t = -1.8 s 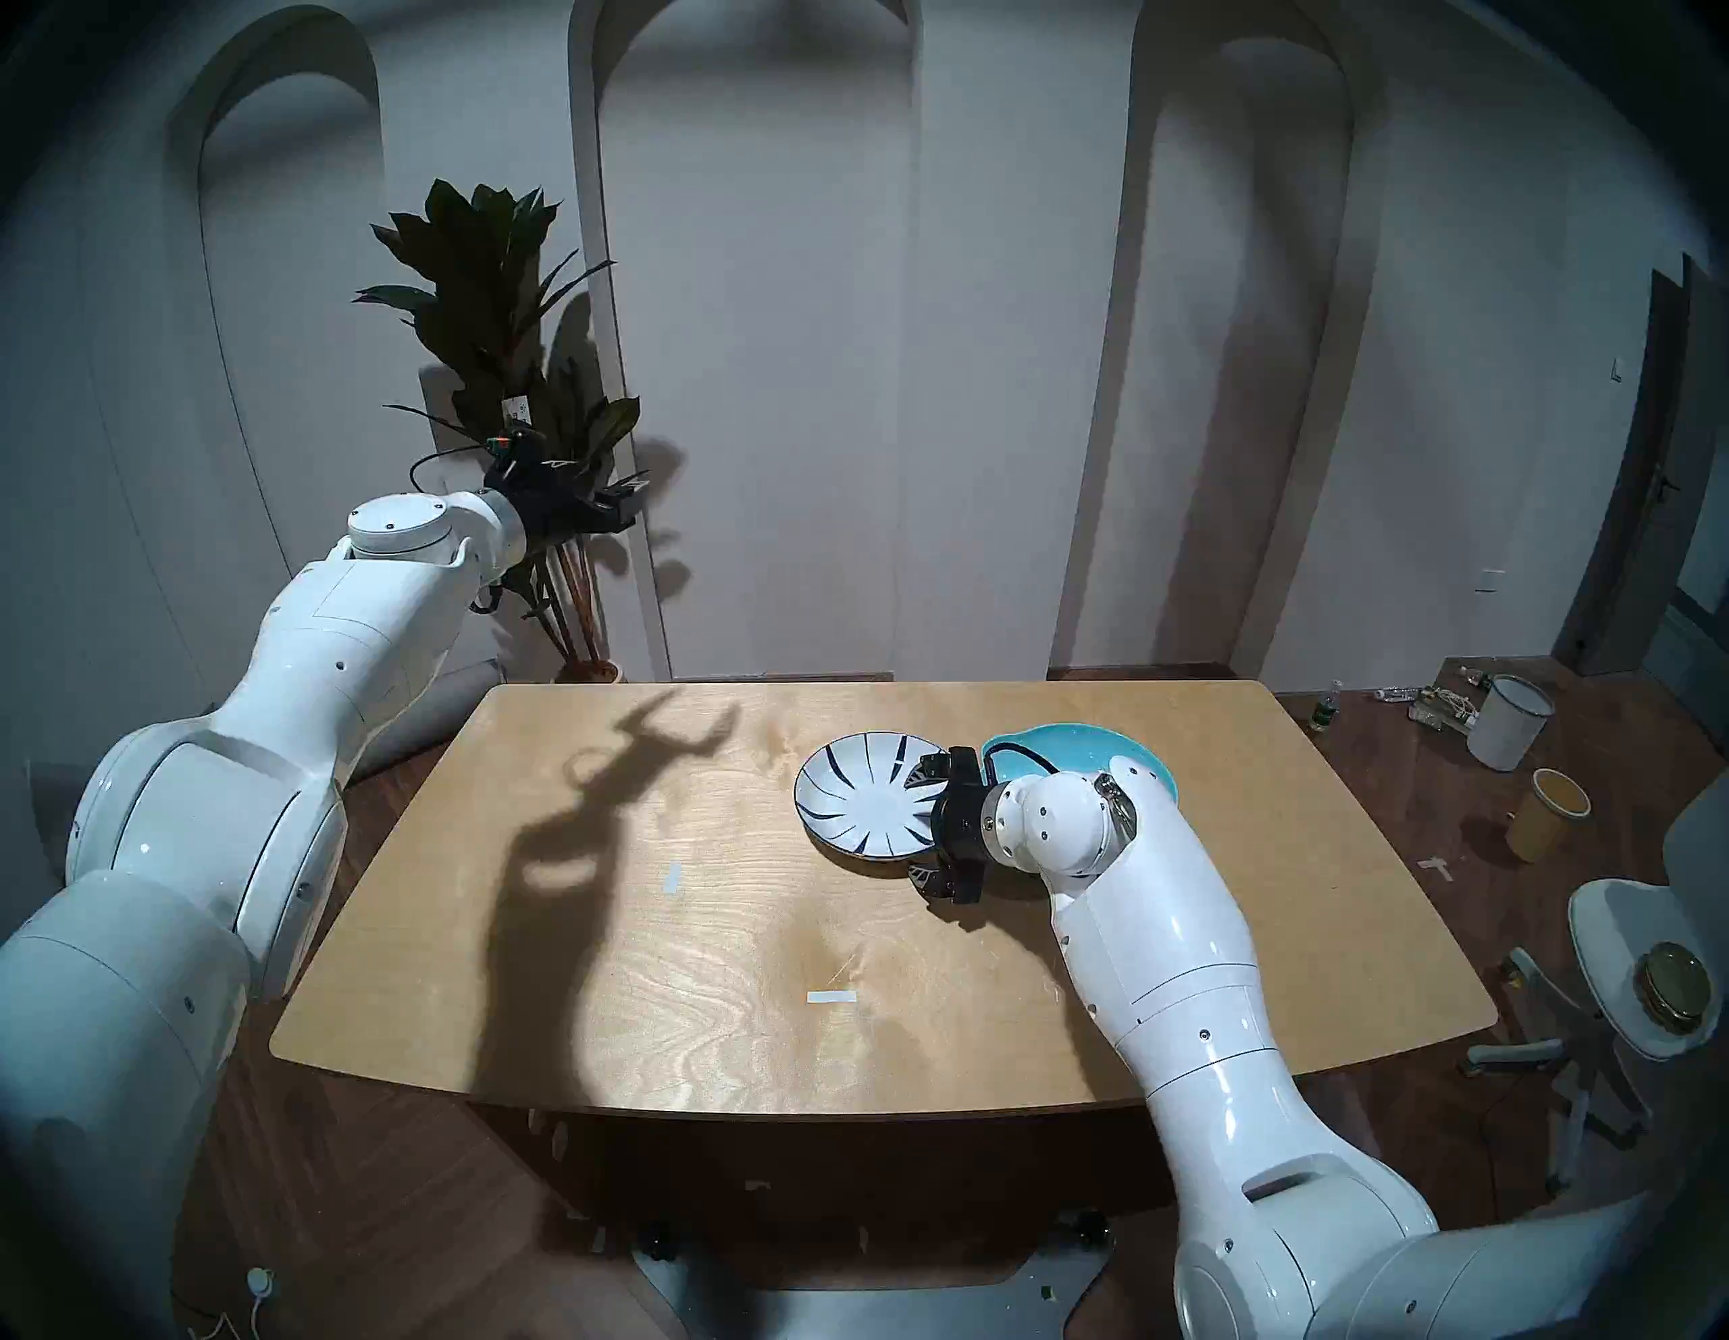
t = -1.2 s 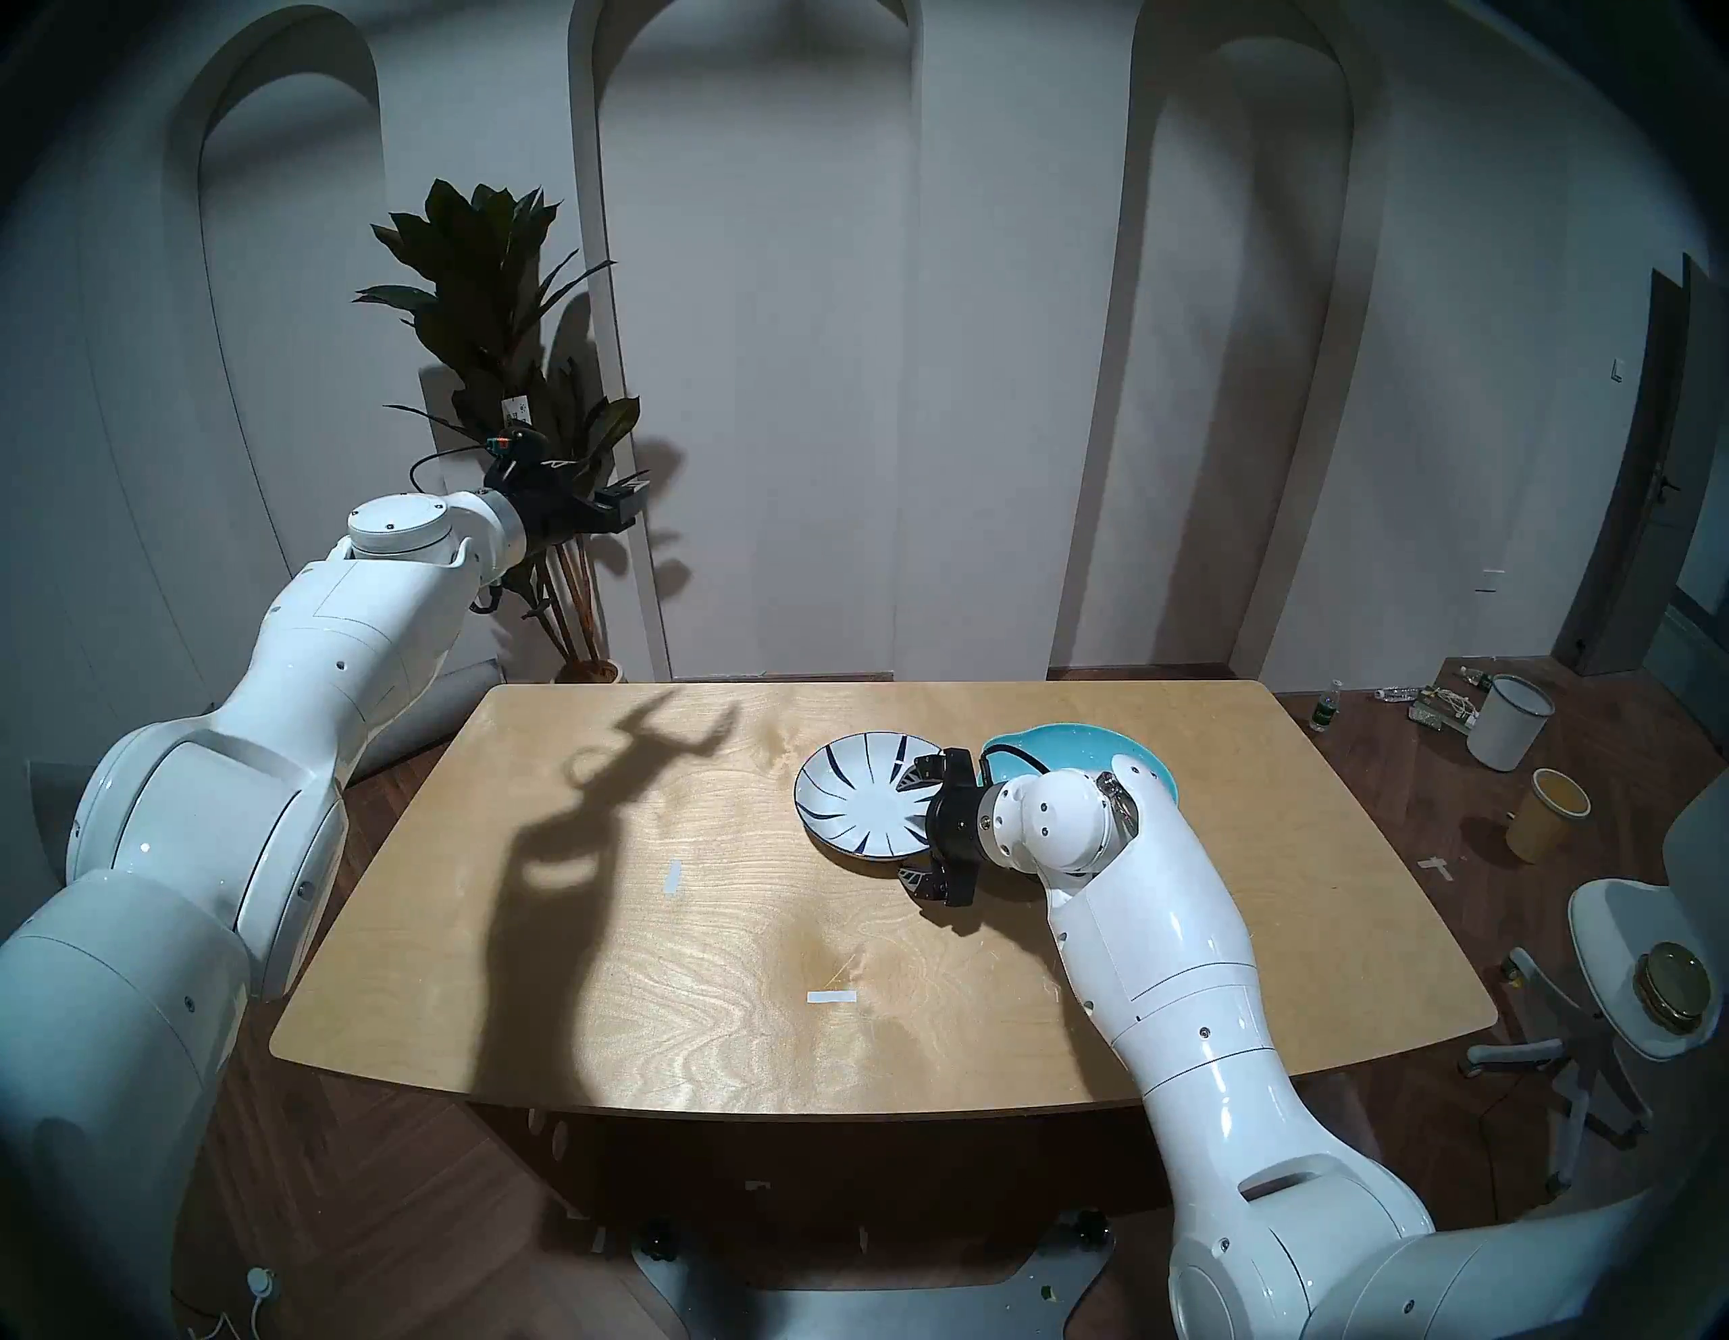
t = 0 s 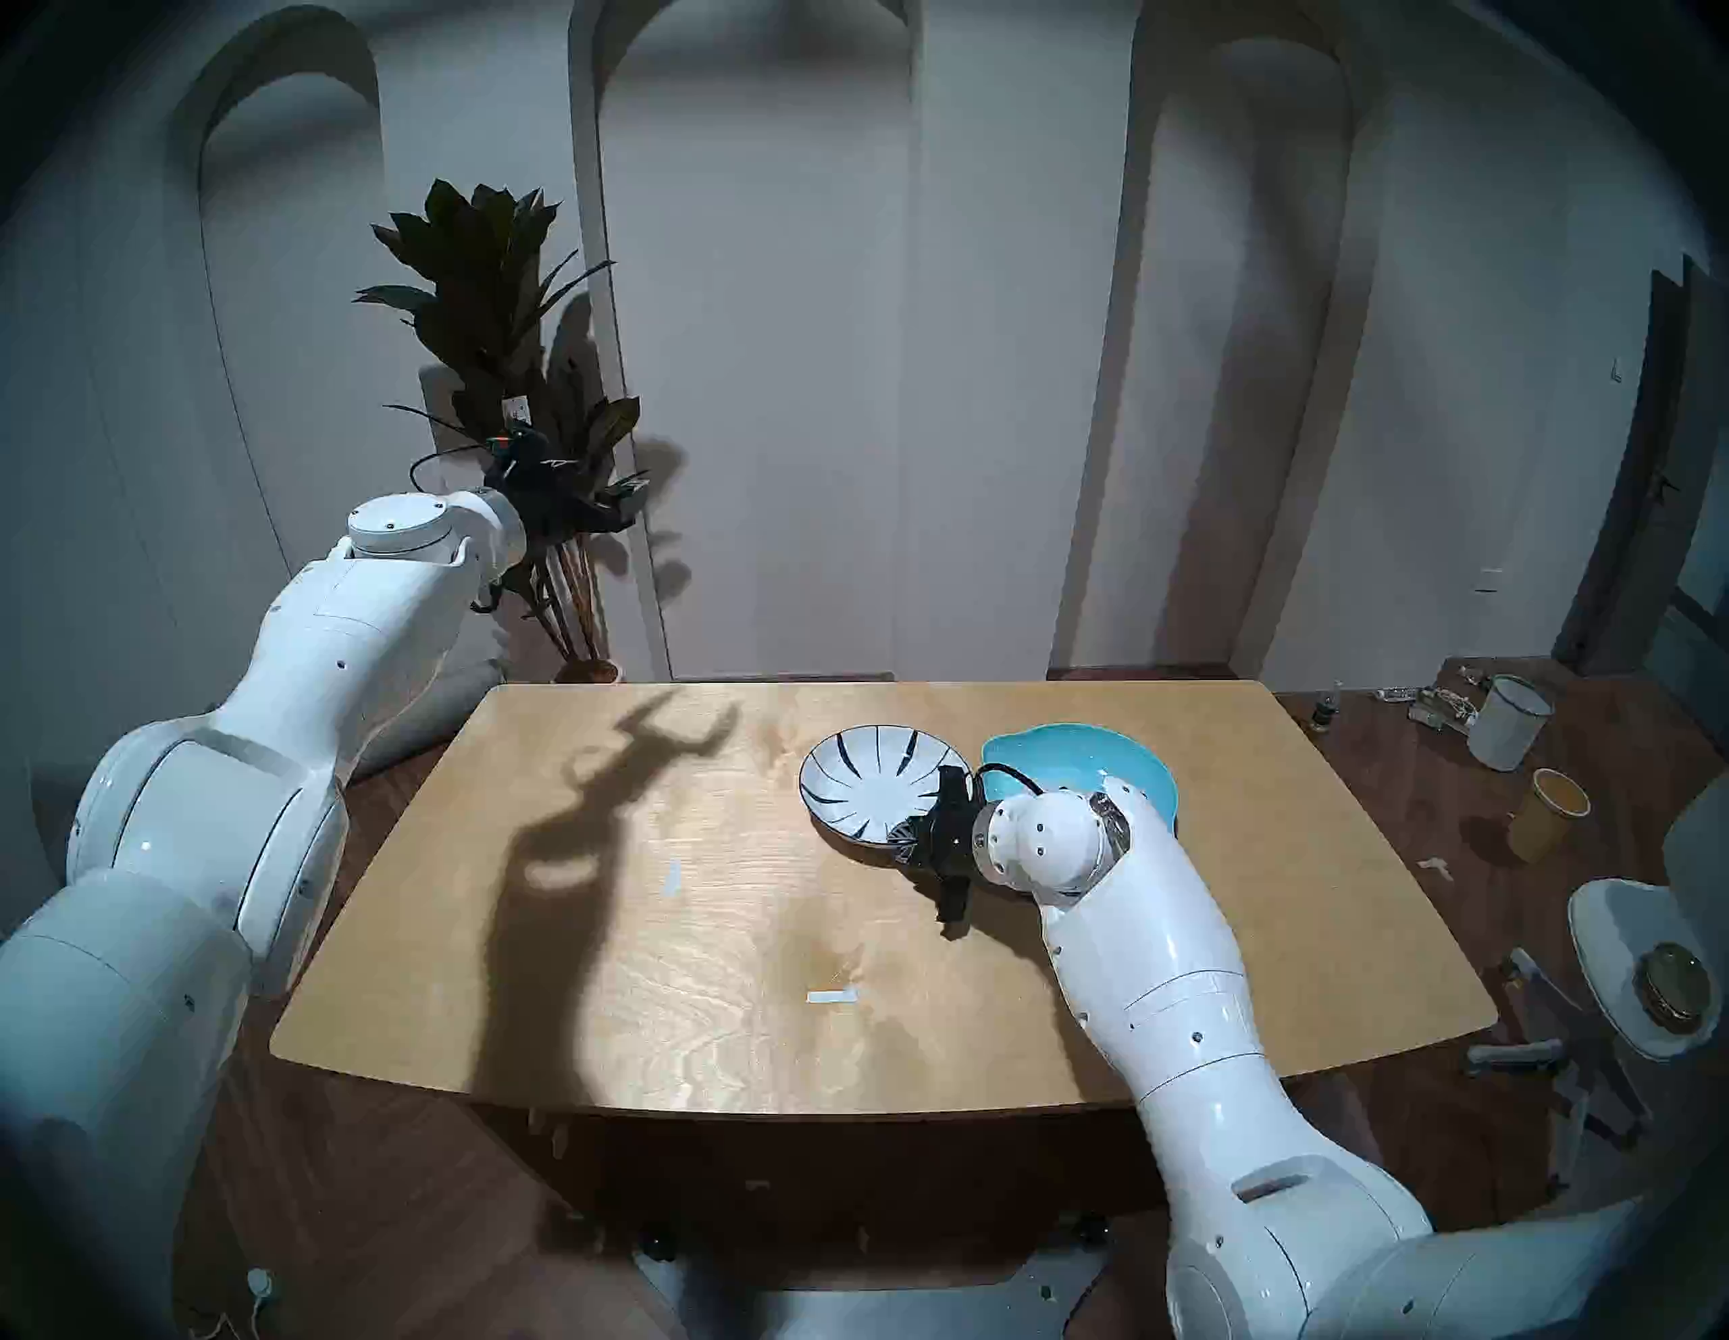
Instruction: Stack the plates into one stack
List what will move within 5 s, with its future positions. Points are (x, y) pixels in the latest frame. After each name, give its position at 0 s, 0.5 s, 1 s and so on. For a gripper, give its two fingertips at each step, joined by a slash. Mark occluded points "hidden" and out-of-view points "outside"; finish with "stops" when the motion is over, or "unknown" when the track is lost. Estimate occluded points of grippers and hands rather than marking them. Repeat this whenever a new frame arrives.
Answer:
white plate with black stripes: (886, 786) (883, 792) (883, 792) (879, 792) (869, 787) (886, 775) (886, 773) (881, 743) (888, 696) (909, 690) (934, 698)
robot's right gripper: (879, 850)/(880, 837) (873, 855)/(873, 851) (873, 854)/(872, 851) (866, 858)/(865, 856) (867, 853)/(865, 850) (875, 841)/(874, 838) (873, 839)/(872, 836) (866, 812)/(865, 810) (861, 762)/(861, 760) (884, 778)/(884, 775) (894, 756)/(894, 753)

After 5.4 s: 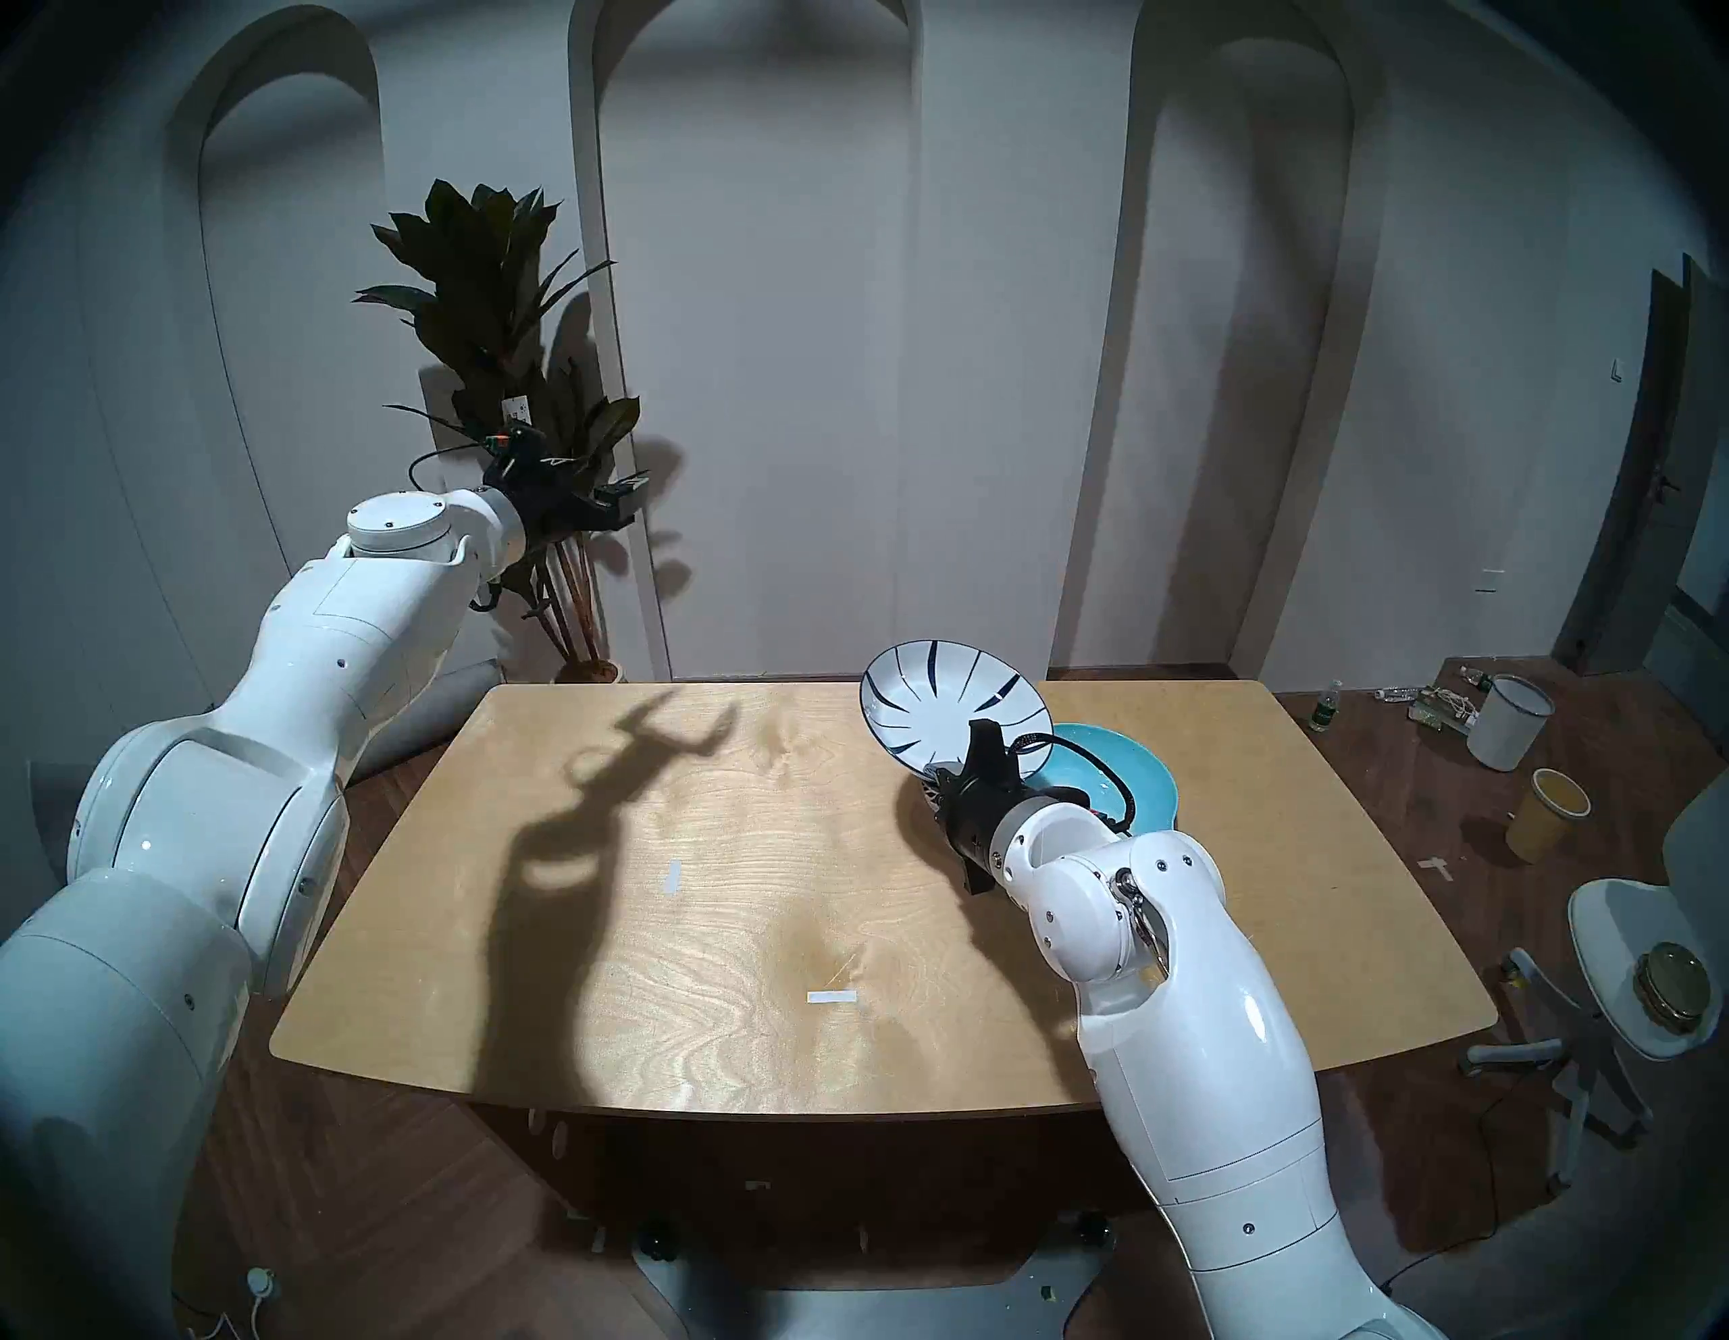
white plate with black stripes: (954, 713) (991, 708) (1029, 732) (1052, 750) (1063, 756) (1080, 765) (1086, 772) (1089, 779) stops
robot's right gripper: (912, 772)/(912, 769) (943, 765)/(944, 762) (978, 782)/(978, 779) (1006, 798)/(1006, 795) (1016, 802)/(1016, 799) (1030, 809)/(1031, 806) (1058, 815)/(1058, 813) (1054, 821)/(1054, 818) (1048, 834)/(1050, 815) (1052, 835)/(1063, 763) (1002, 787)/(1012, 709)

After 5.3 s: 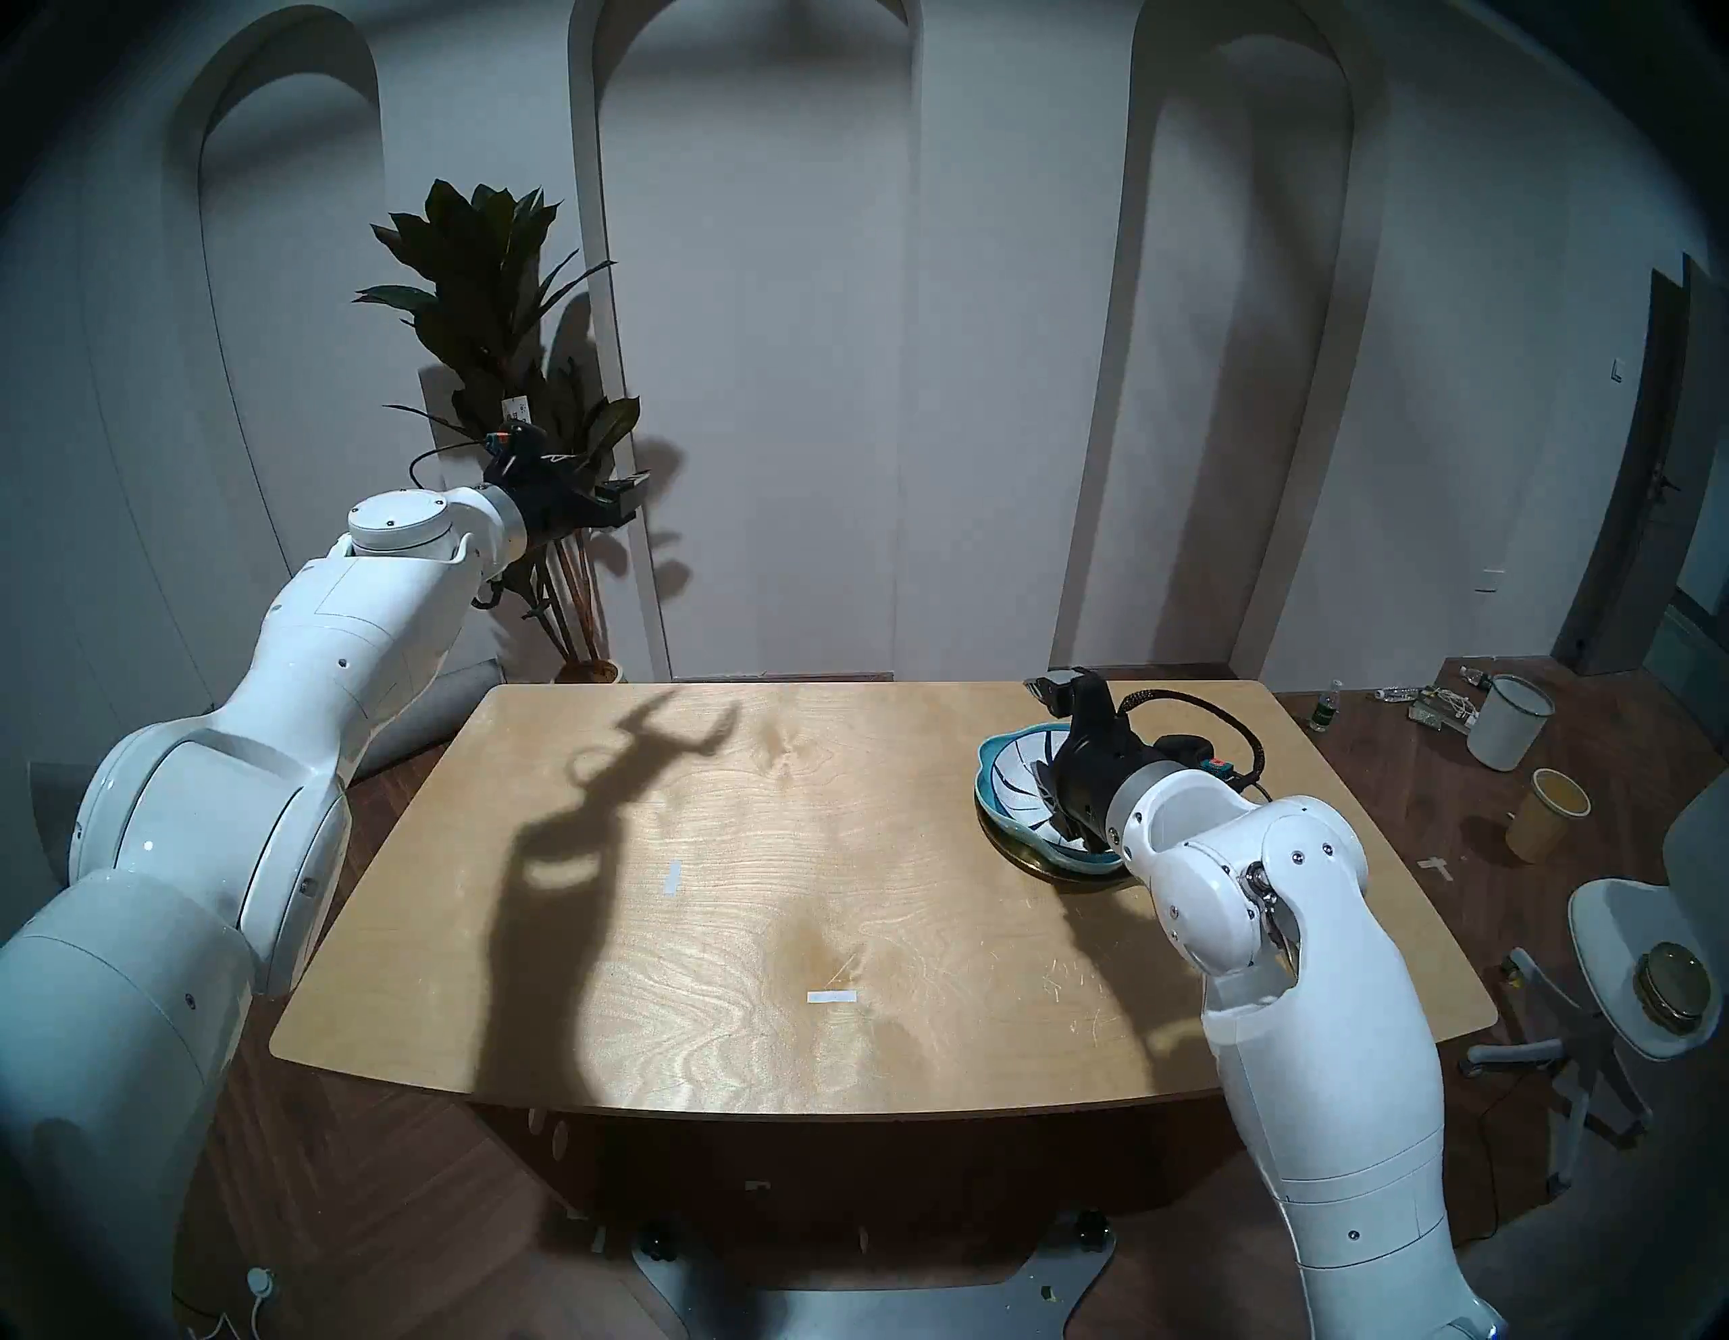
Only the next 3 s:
robot's left gripper: (577, 460)/(635, 476) (614, 432)/(674, 456) (585, 477)/(647, 500) (544, 485)/(610, 491) (558, 489)/(626, 488) (558, 493)/(628, 485) (558, 522)/(629, 514)
robot's right gripper: (1020, 759)/(1014, 683) (1132, 746)/(1089, 689) (1179, 676)/(1111, 642) (1175, 680)/(1106, 660) (1144, 661)/(1080, 645) (1113, 650)/(1049, 653) (1116, 635)/(1052, 642)

